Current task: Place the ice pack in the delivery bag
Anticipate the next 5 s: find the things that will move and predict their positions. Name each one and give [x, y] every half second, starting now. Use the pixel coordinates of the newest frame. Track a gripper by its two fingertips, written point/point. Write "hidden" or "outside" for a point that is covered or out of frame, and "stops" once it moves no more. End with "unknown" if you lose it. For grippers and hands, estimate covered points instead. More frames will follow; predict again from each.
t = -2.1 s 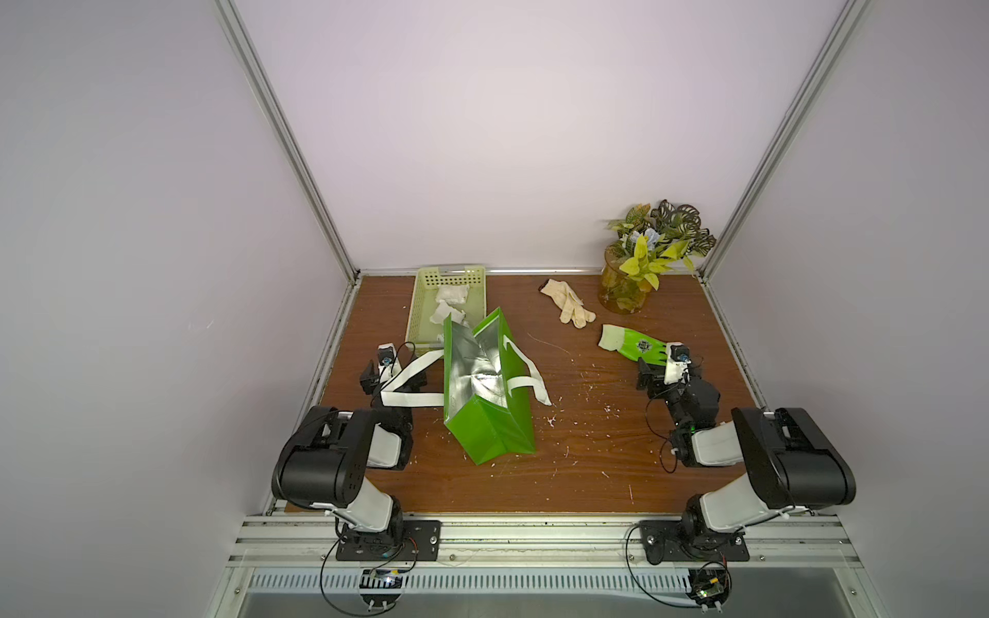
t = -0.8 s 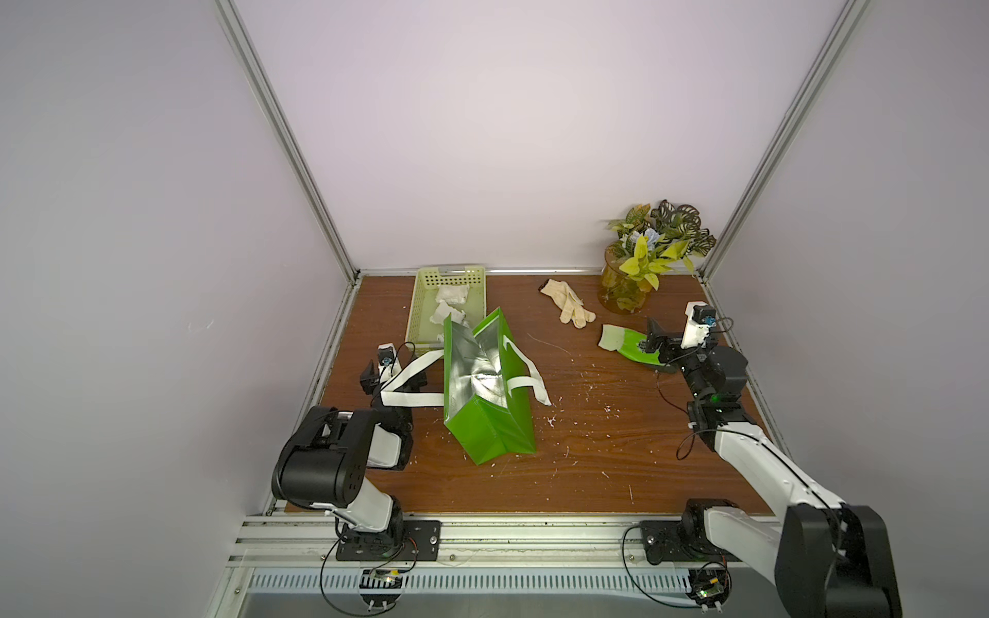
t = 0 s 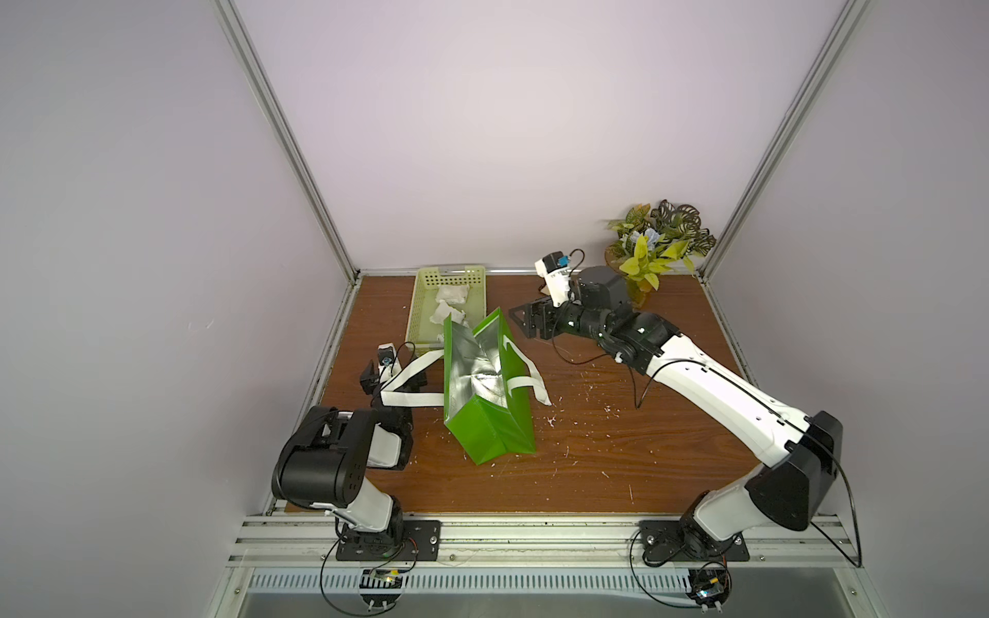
green insulated delivery bag: [487, 388] [487, 388] [496, 386] [540, 374] [575, 356] [603, 357] [611, 360] [615, 358] [619, 342] [620, 326] [606, 326]
pale green plastic basket: [448, 312] [448, 312] [448, 312] [448, 312] [448, 312] [448, 312] [451, 311] [459, 311] [506, 330] [554, 351] [571, 357]
white ice pack: [448, 317] [448, 317] [448, 317] [448, 317] [448, 317] [448, 317] [450, 316] [456, 315] [506, 335] [557, 356] [567, 359]
white ice pack: [451, 295] [451, 295] [451, 295] [451, 295] [451, 295] [451, 295] [454, 294] [461, 294] [505, 310] [549, 328] hidden
white ice pack with blue print: hidden hidden [456, 334] [456, 334] [456, 334] [456, 334] [460, 333] [468, 331] [516, 352] [565, 376] [579, 384]
robot's left gripper: [373, 361]/[412, 353] [373, 361]/[412, 353] [373, 361]/[412, 353] [371, 353]/[410, 345] [374, 286]/[412, 276] [391, 292]/[426, 286] [406, 302]/[427, 300] [427, 301]/[428, 300] [490, 305]/[492, 305] [517, 340]/[518, 339] [530, 345]/[542, 342]
robot's right gripper: [509, 312]/[537, 302] [482, 336]/[511, 323] [505, 334]/[514, 331] [539, 313]/[541, 312] [584, 303]/[586, 303] [616, 301]/[619, 300] [627, 302]/[629, 302] [630, 300]/[633, 300] [645, 278]/[647, 278] [643, 264]/[645, 264] [635, 264]/[637, 264]

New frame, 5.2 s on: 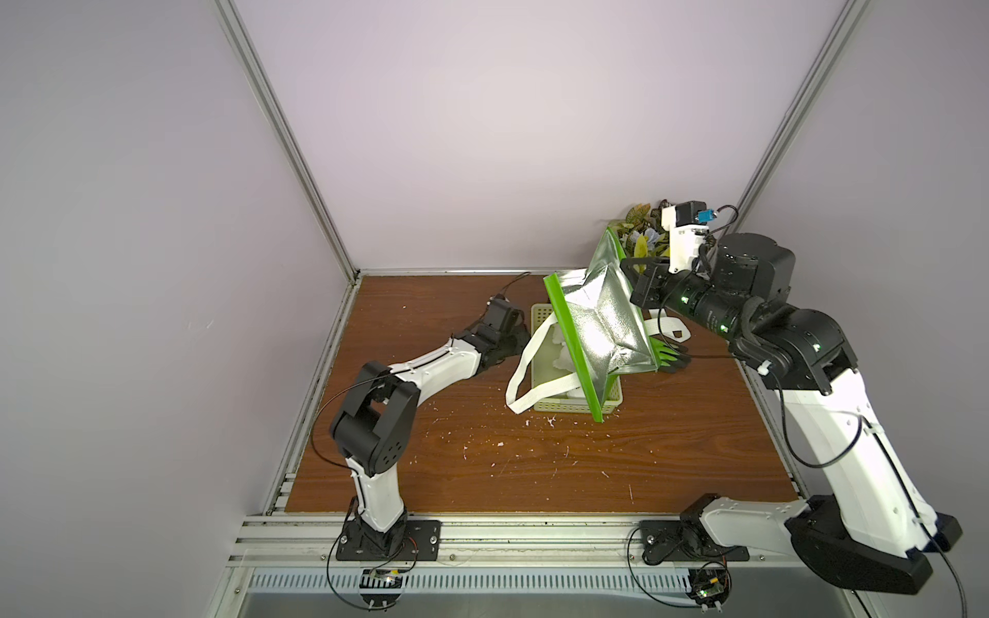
green insulated delivery bag: [601, 326] [533, 325] [488, 342] [482, 363] [468, 348] [444, 341] [439, 353] [460, 357] [472, 349] stops
robot's left gripper: [511, 340]/[529, 336] [396, 330]/[423, 317] [338, 298]/[373, 283] [337, 286]/[373, 274] [369, 297]/[405, 286] [329, 278]/[373, 265] [331, 281]/[376, 269] [389, 295]/[431, 290] [414, 304]/[457, 305] [427, 317]/[444, 318] [436, 317]/[437, 317]
robot's right gripper: [622, 262]/[624, 262] [558, 252]/[560, 252] [496, 280]/[498, 280] [499, 311]/[500, 312] [488, 295]/[490, 296] [447, 286]/[448, 286] [450, 310]/[451, 311] [486, 304]/[487, 305] [488, 300]/[489, 301] [489, 300]/[490, 300] [493, 304]/[500, 307]

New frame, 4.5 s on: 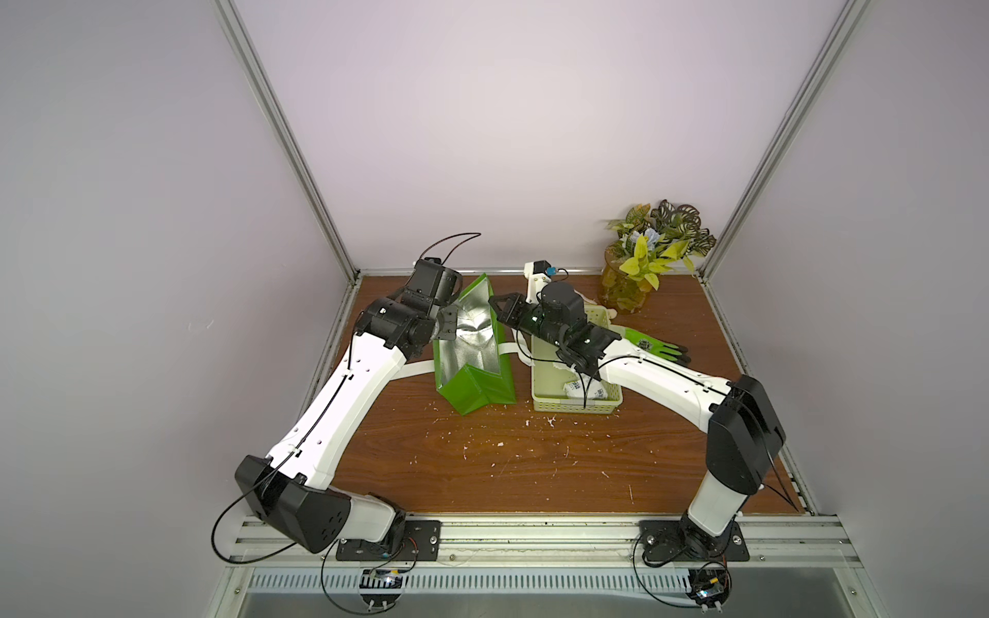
white ice pack: [573, 362] [573, 362] [573, 362] [574, 362] [569, 356] [540, 330] [510, 304] [491, 297] [498, 315] hidden hidden
robot's left gripper: [428, 317]/[443, 318] [436, 316]/[437, 316] [437, 317]/[438, 317] [444, 317]/[444, 317] [444, 315]/[445, 315] [448, 315]/[449, 315] [461, 312]/[462, 312] stops
robot's right gripper: [489, 300]/[490, 301] [493, 305]/[503, 308] [547, 294]/[568, 295] [563, 364]/[589, 348] [566, 368]/[586, 352] [571, 360]/[585, 350] [527, 286]/[543, 276] [480, 314]/[494, 307] [495, 332]/[509, 323] [503, 318]/[526, 300] [564, 312]/[594, 300]

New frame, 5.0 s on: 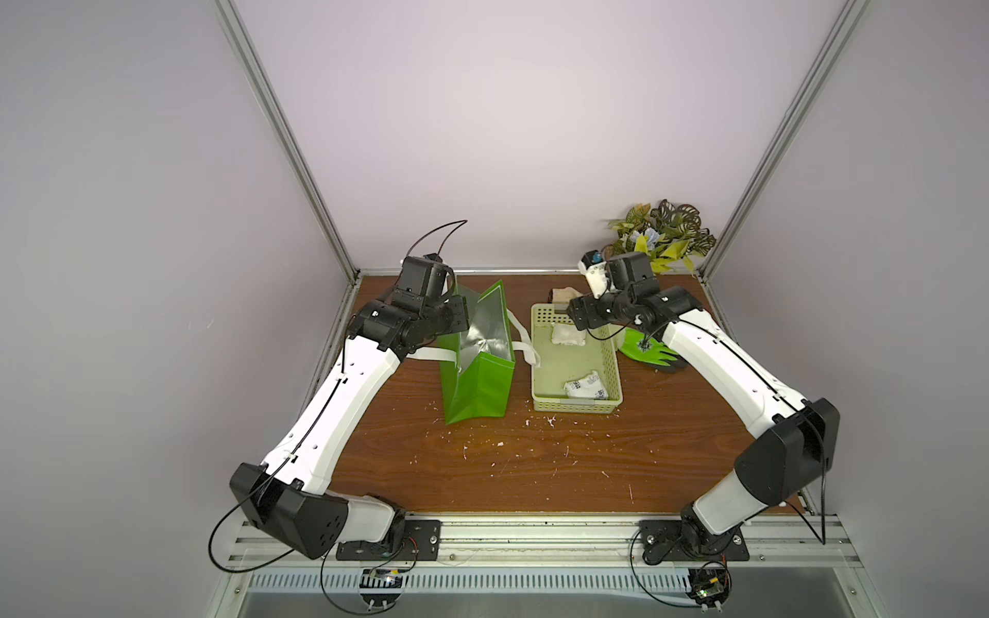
white ice pack: [569, 335] [569, 335] [569, 336] [569, 342] [558, 311] [513, 296] hidden hidden hidden hidden hidden
robot's right gripper: [564, 312]/[594, 300] [562, 348]/[587, 328] [558, 342]/[578, 318] [561, 346]/[571, 334] [557, 324]/[571, 314] [484, 299]/[496, 291] [477, 320]/[496, 311] [530, 309]/[559, 292] [575, 387]/[599, 365] [576, 398]/[599, 371] [572, 376]/[596, 354]

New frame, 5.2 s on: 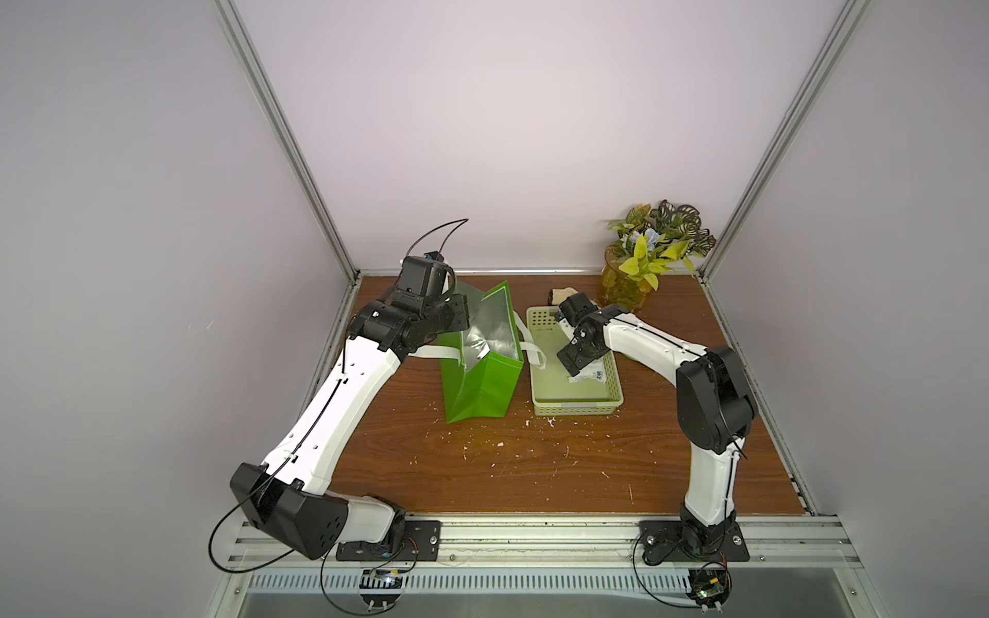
green insulated delivery bag: [481, 355] [481, 355] [481, 355] [481, 355] [481, 355] [482, 355] [483, 354] [484, 353] [484, 351] [478, 352] [457, 358]
white ice pack with blue print: [587, 369] [589, 374] [587, 371] [587, 368] [562, 319] [507, 317] [501, 322] hidden hidden hidden hidden
robot's left gripper: [459, 310]/[460, 310] [459, 310]/[460, 310] [459, 310]/[460, 310] [459, 310]/[460, 310] [459, 310]/[460, 310] [460, 309]/[460, 308] [460, 308]/[461, 308] [460, 308]/[461, 308] [458, 308]/[459, 308] [446, 308]/[447, 308] [423, 315]/[436, 313]
robot's right gripper: [572, 366]/[600, 344] [583, 383]/[603, 354] [581, 383]/[590, 354] [577, 376]/[586, 356] [558, 314]/[576, 296] [490, 323]/[506, 305] [497, 338]/[513, 318] [501, 338]/[522, 306] [532, 319]/[562, 286] [541, 352]/[562, 329] [481, 365]/[493, 337]

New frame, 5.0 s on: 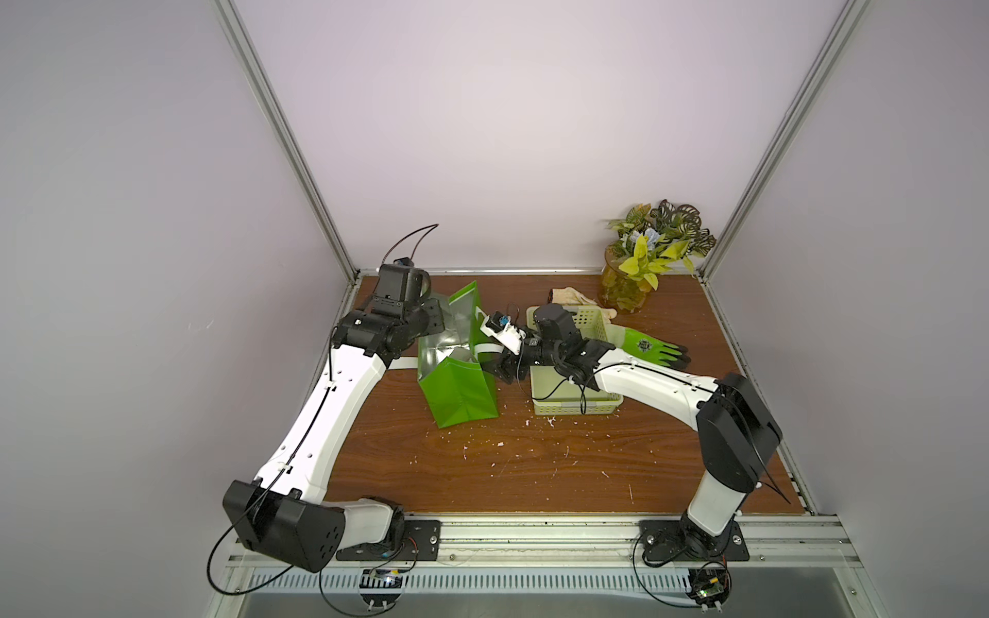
robot's left gripper: [423, 315]/[436, 313] [407, 313]/[434, 307] [417, 348]/[445, 345] [428, 351]/[434, 350] stops
robot's right gripper: [481, 365]/[493, 337] [480, 366]/[494, 336] [489, 360]/[505, 328] [494, 360]/[511, 328] [486, 377]/[499, 332] [453, 390]/[457, 361] [435, 389]/[438, 369] [425, 381]/[429, 362] stops

